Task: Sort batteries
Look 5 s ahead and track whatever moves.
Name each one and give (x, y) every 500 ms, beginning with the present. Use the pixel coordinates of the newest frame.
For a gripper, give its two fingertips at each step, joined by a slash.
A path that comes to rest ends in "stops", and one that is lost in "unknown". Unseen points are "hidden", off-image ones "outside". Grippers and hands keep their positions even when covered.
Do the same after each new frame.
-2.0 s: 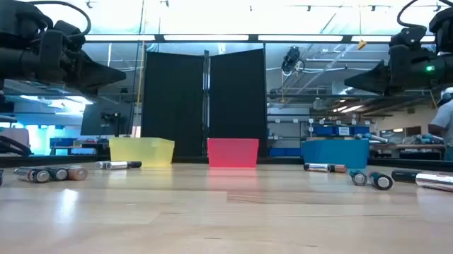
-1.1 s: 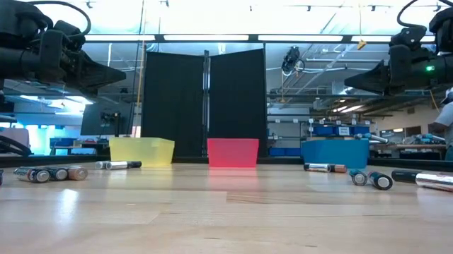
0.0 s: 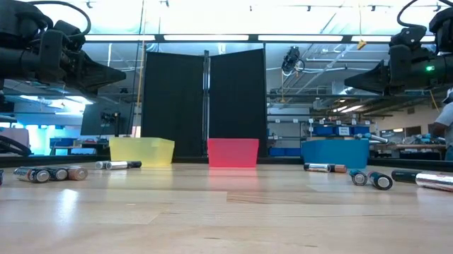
robot's left gripper: (125, 77)/(125, 76) (125, 77)/(124, 76) (125, 77)/(124, 76) (125, 77)/(125, 76) (125, 77)/(125, 76) (125, 77)/(124, 76) (125, 77)/(125, 76) (125, 77)/(124, 76) (125, 77)/(125, 76) (126, 62)/(125, 61) (126, 60)/(126, 59)
robot's right gripper: (344, 84)/(345, 84) (344, 84)/(345, 84) (344, 70)/(345, 71) (338, 67)/(338, 67) (303, 79)/(303, 79) (299, 80)/(299, 80) (332, 88)/(333, 90) (346, 121)/(351, 126) (339, 160)/(347, 160) (341, 172)/(348, 171) (345, 172)/(347, 172)

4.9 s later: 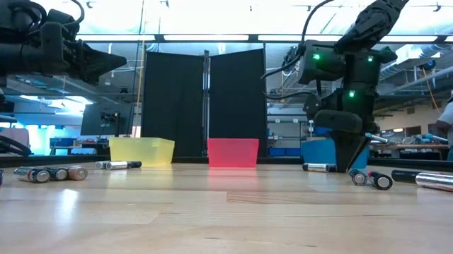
black and copper battery: (337, 169) (339, 169) (350, 166) (287, 118) (224, 70) (210, 55) (208, 51) (208, 51) (208, 51) (202, 51) (159, 87)
robot's left gripper: (126, 62)/(126, 62) (125, 49)/(125, 48) (122, 48)/(122, 47) (131, 44)/(129, 40) (152, 57)/(148, 47) (189, 42)/(186, 32) (212, 49)/(209, 40) (216, 42)/(213, 35) (214, 40)/(213, 37) (216, 32)/(215, 30) (164, 88)/(165, 87)
robot's right gripper: (343, 172)/(346, 172) (350, 173)/(352, 173) (362, 162)/(364, 162) (282, 106)/(283, 108) (219, 73)/(220, 76) (210, 66)/(210, 69) (210, 61)/(210, 63) (210, 61)/(210, 63) (209, 61)/(211, 65) (213, 63)/(216, 69) (243, 93)/(243, 93)

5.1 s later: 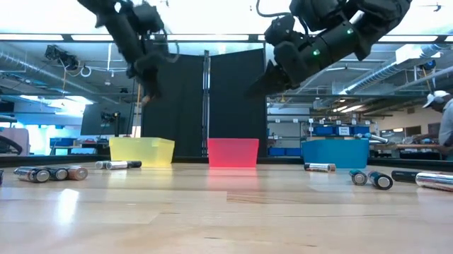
black and copper battery: (149, 96) (150, 128) hidden hidden hidden hidden hidden hidden hidden hidden hidden
silver battery: (104, 165) (104, 165) (104, 165) (104, 165) (104, 165) (104, 165) (104, 165) (104, 165) (104, 165) (102, 165) (94, 165)
robot's left gripper: (157, 99)/(158, 99) (156, 133)/(156, 134) (150, 158)/(149, 158) (153, 161)/(151, 162) (152, 150)/(151, 152) (157, 121)/(157, 122) (129, 123)/(129, 123) (101, 144)/(108, 143) (90, 159)/(105, 157) (88, 162)/(103, 161) (87, 167)/(102, 168)
robot's right gripper: (245, 97)/(245, 97) (251, 107)/(251, 107) stops

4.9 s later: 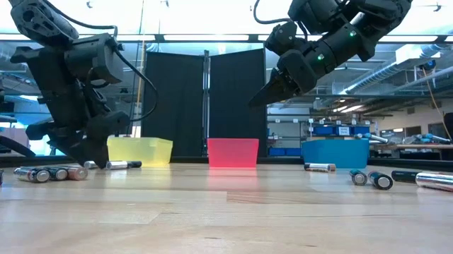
silver battery: (95, 165) (92, 164) (105, 137) (184, 108) (225, 122) hidden hidden hidden hidden hidden hidden
robot's left gripper: (87, 167)/(102, 168) (83, 168)/(89, 169) (108, 128)/(109, 129) (194, 96)/(195, 95) (228, 127)/(229, 127) (227, 146)/(228, 146) (224, 157)/(225, 157) (223, 156)/(224, 157) (229, 135)/(230, 136) (244, 121)/(244, 121) (248, 95)/(248, 95)
robot's right gripper: (250, 106)/(250, 106) (250, 106)/(250, 106) (249, 104)/(249, 104) (256, 114)/(256, 114) (281, 126)/(281, 126) (286, 127)/(286, 127) (285, 125)/(285, 125) (285, 125)/(285, 125) (284, 121)/(284, 122) (287, 117)/(287, 118) (288, 117)/(288, 117)

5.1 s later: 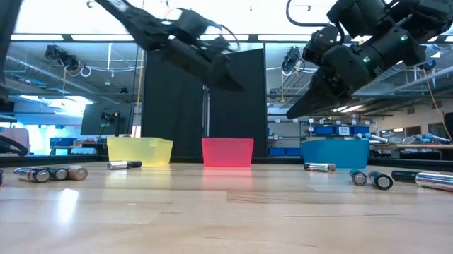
black and teal battery: (380, 181) (380, 181) (380, 181) (380, 181) (380, 181) (381, 181) (378, 180) (379, 179) (380, 167) (372, 130) hidden
robot's left gripper: (242, 88)/(242, 88) (204, 89)/(204, 89) (193, 93)/(193, 93) stops
robot's right gripper: (288, 117)/(288, 117) (316, 116)/(316, 117) (389, 130)/(384, 138) (385, 155)/(378, 159) (385, 173)/(376, 170) (385, 185)/(375, 177) (383, 184)/(374, 177) (387, 184)/(378, 179) (392, 170)/(381, 169) (357, 122)/(356, 120) (327, 122)/(326, 118)

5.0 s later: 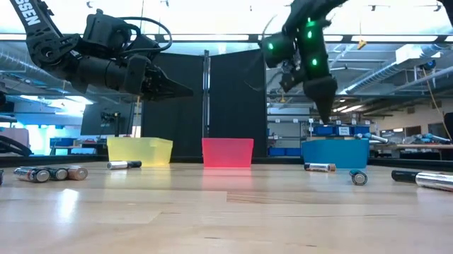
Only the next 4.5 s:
robot's left gripper: (193, 93)/(193, 93) (193, 93)/(193, 93) (194, 92)/(194, 92) (194, 93)/(194, 93) (193, 93)/(193, 93) (193, 93)/(193, 93) (194, 93)/(194, 93) (197, 88)/(197, 88) (193, 83)/(193, 83) (125, 94)/(125, 94)
robot's right gripper: (327, 122)/(326, 118) (322, 144)/(320, 142) (330, 158)/(327, 156) (328, 159)/(326, 157) (330, 159)/(328, 156) (323, 153)/(322, 149) (328, 152)/(333, 150) (315, 121)/(315, 121) (287, 102)/(287, 102) (273, 101)/(273, 101)

